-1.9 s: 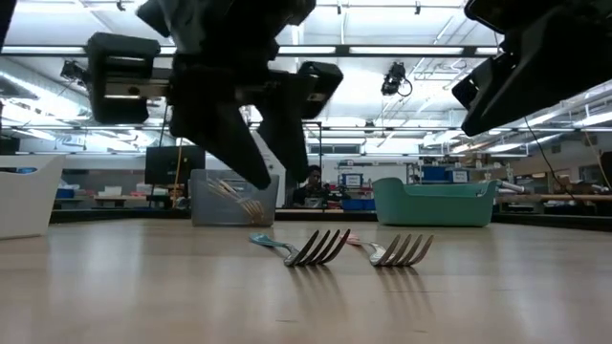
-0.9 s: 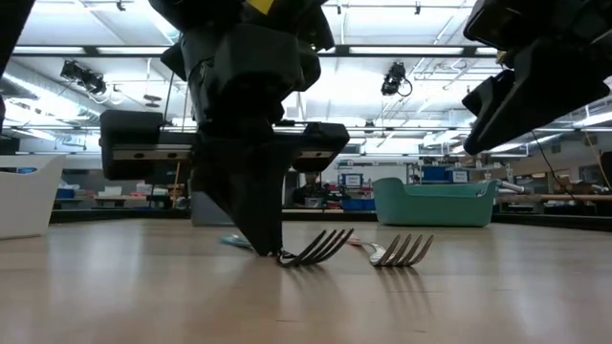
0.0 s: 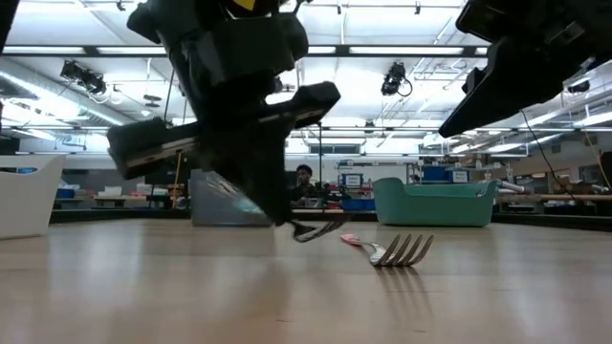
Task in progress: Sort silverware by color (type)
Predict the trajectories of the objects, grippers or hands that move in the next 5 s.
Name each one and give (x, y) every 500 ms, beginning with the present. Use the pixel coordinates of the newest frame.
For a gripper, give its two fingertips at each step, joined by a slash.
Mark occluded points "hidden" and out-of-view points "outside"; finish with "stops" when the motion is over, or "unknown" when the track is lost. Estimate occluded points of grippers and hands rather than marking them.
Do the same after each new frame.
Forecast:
fork with blue handle: (287, 221) (337, 189) (361, 133) (375, 36) (369, 7) (363, 3) (363, 3) (365, 3) (372, 7) (379, 18) (376, 34)
robot's left gripper: (282, 223)/(282, 223) (331, 191)/(331, 191) (362, 148)/(362, 148) (391, 14)/(391, 14) outside outside outside outside outside (366, 3)/outside (341, 48)/(347, 47)
robot's right gripper: (446, 132)/(441, 136) (450, 128)/(445, 131) (466, 110)/(460, 114) (431, 75)/(432, 77) (394, 31)/(403, 34) (371, 6)/(383, 7) outside outside (364, 6)/(365, 6) (374, 14)/(374, 14) (371, 44)/(372, 44)

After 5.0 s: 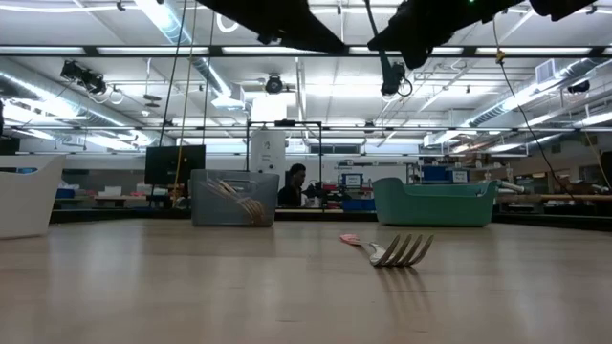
fork with blue handle: (376, 34) (364, 59) (359, 104) (375, 132) (394, 154) (414, 165) (426, 171) (428, 178) (440, 199) hidden hidden
robot's left gripper: (341, 48)/(347, 47) (319, 65)/(319, 64) (301, 77)/(300, 72) (270, 99)/(268, 92) (262, 109)/(259, 104) (261, 110)/(257, 106) (267, 113)/(265, 109) stops
robot's right gripper: (371, 44)/(372, 44) (366, 76)/(366, 76) (362, 116)/(362, 115) (376, 149)/(376, 148) (396, 159)/(396, 159) (422, 177)/(422, 176) (434, 178)/(434, 178) (437, 185)/(437, 185) (447, 210)/(447, 210) (439, 212)/(440, 211) (437, 197)/(439, 195)

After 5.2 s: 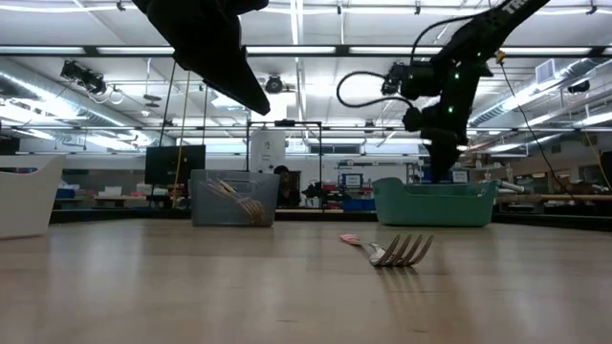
robot's left gripper: (268, 113)/(268, 109) (267, 114)/(267, 109) (267, 114)/(266, 111) (267, 114)/(266, 110) (309, 110)/(302, 106) (305, 131)/(290, 117) (313, 117)/(299, 102) (337, 151)/(319, 140) (363, 197)/(329, 204) (392, 189)/(370, 192) (398, 213)/(377, 216)
robot's right gripper: (432, 182)/(436, 182) (391, 137)/(395, 139) (361, 111)/(365, 117) (356, 92)/(359, 99) (360, 73)/(363, 85) (376, 50)/(376, 64) (400, 31)/(398, 44) (429, 47)/(424, 60) (442, 22)/(435, 38) (434, 25)/(429, 42) (442, 15)/(435, 34)

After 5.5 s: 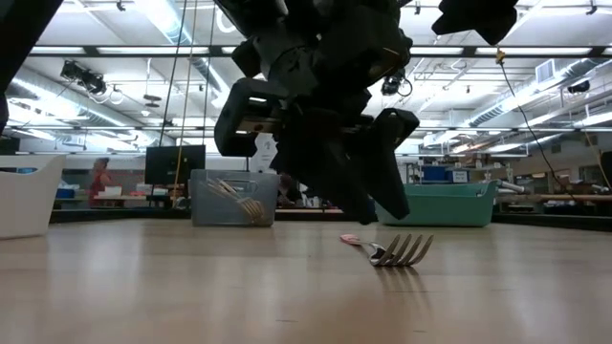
fork with pink handle: (382, 250) (382, 250) (376, 250) (352, 249) (353, 249) (359, 249) (364, 249) (364, 249) (364, 249) (364, 249) (352, 251)
robot's left gripper: (403, 215)/(372, 220) (404, 213)/(374, 220) (403, 226)/(374, 234) (360, 240)/(323, 247) (370, 223)/(330, 230) (328, 254)/(292, 257) (350, 224)/(333, 227) (376, 217)/(344, 225) (397, 205)/(360, 215) (379, 249)/(340, 258) (340, 261)/(336, 262)
robot's right gripper: (442, 15)/(436, 33) (433, 18)/(429, 34) (430, 30)/(426, 45) (431, 31)/(428, 46) (467, 26)/(458, 48) (453, 23)/(447, 44) (457, 22)/(450, 43) (456, 20)/(449, 41) (454, 16)/(447, 38) stops

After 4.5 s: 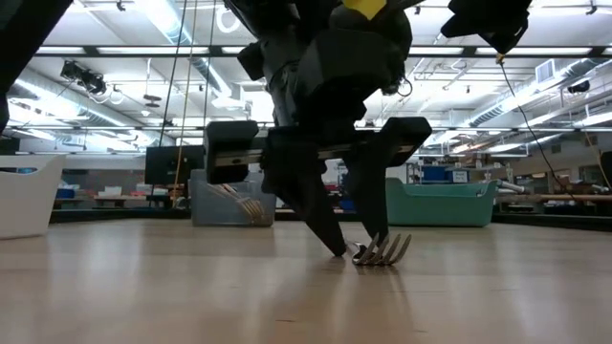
fork with pink handle: (364, 249) (352, 251) (341, 242) (336, 201) (408, 142) (492, 46) (492, 49) (470, 37) (429, 11) (417, 3) (412, 2)
robot's left gripper: (379, 249)/(340, 258) (340, 261)/(336, 262) (331, 247)/(330, 247) (319, 208)/(318, 209) (418, 140)/(418, 141) (516, 29)/(516, 30) (531, 5)/(531, 5) outside outside outside outside
robot's right gripper: (451, 15)/(444, 37) (450, 14)/(444, 35) (448, 14)/(442, 35) (428, 33)/(423, 46) (460, 36)/(452, 44) (477, 43)/(469, 44) (510, 58)/(505, 62) (520, 45)/(515, 52) (453, 19)/(453, 21) (409, 17)/(416, 19) (402, 19)/(405, 18)

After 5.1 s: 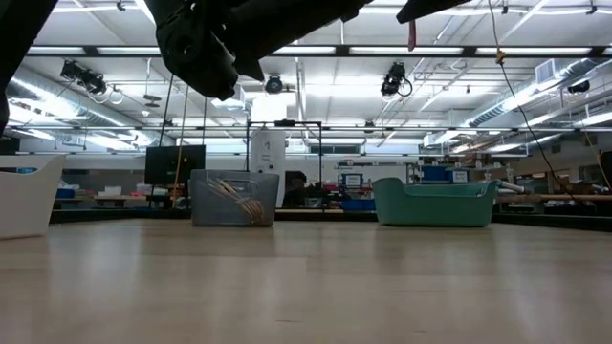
fork with pink handle: (411, 2) (412, 4) (418, 22) (414, 32) (394, 29) hidden hidden hidden hidden hidden (279, 60)
robot's left gripper: outside outside outside (378, 36)/(381, 34) (378, 17)/(372, 36) outside/(382, 3) outside outside outside (349, 13)/(349, 14) (265, 78)/(265, 78)
robot's right gripper: (401, 21)/(404, 20) (402, 26)/(402, 26) (416, 57)/(416, 57) (421, 76)/(421, 77) (407, 56)/(407, 58) (405, 21)/(405, 22) outside outside outside outside/(410, 24) (411, 33)/(411, 52)

